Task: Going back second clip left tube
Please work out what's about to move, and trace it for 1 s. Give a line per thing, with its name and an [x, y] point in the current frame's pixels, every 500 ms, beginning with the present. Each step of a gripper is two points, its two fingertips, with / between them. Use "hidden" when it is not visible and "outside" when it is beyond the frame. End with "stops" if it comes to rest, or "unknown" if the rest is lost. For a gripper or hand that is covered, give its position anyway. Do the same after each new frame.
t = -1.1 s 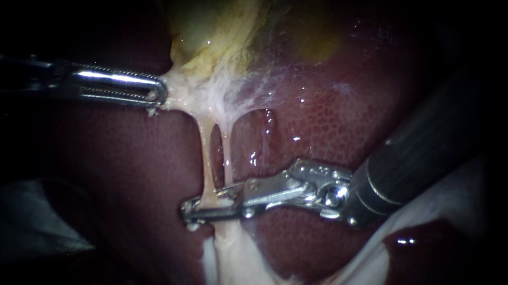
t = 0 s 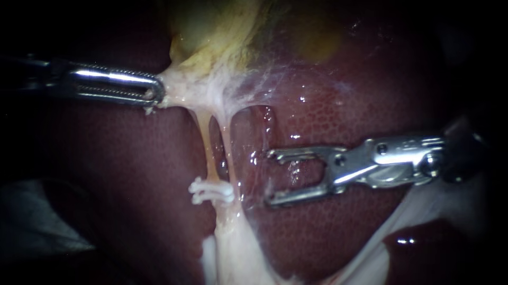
white surgical clip: [212, 187] [214, 189] [225, 198]
white surgical clip: [212, 196] [214, 198] [225, 207]
gallbladder with two tubes: [217, 71] [219, 72] [228, 79]
left gripper: [164, 85]/[162, 97] [169, 87]/[167, 99] [196, 102]/[194, 112]
right gripper: [266, 154]/[267, 203] [309, 139]/[309, 190] [314, 140]/[314, 192]

